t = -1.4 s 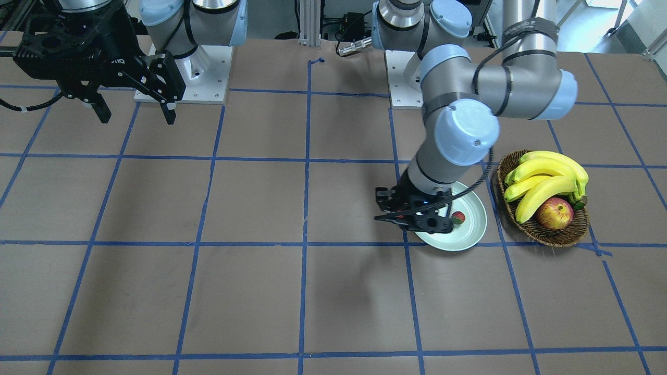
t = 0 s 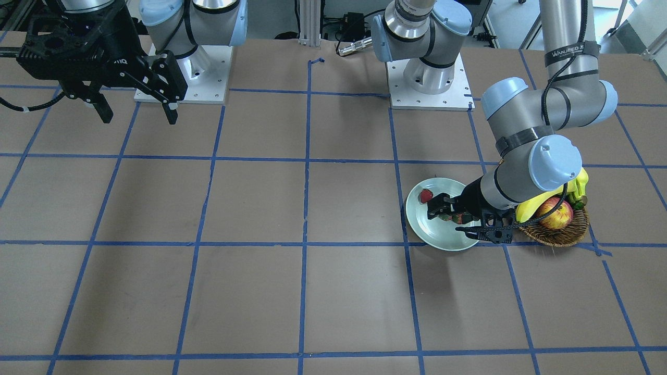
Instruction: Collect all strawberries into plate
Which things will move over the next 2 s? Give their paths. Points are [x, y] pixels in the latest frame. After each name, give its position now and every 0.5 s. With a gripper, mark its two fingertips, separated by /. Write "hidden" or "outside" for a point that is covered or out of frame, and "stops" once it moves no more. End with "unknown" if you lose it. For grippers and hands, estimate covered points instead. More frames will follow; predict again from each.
robot's left gripper: [460, 220]/[431, 216] [499, 209]/[460, 207] [534, 167]/[489, 166] [529, 144]/[480, 143] [491, 137]/[440, 135]

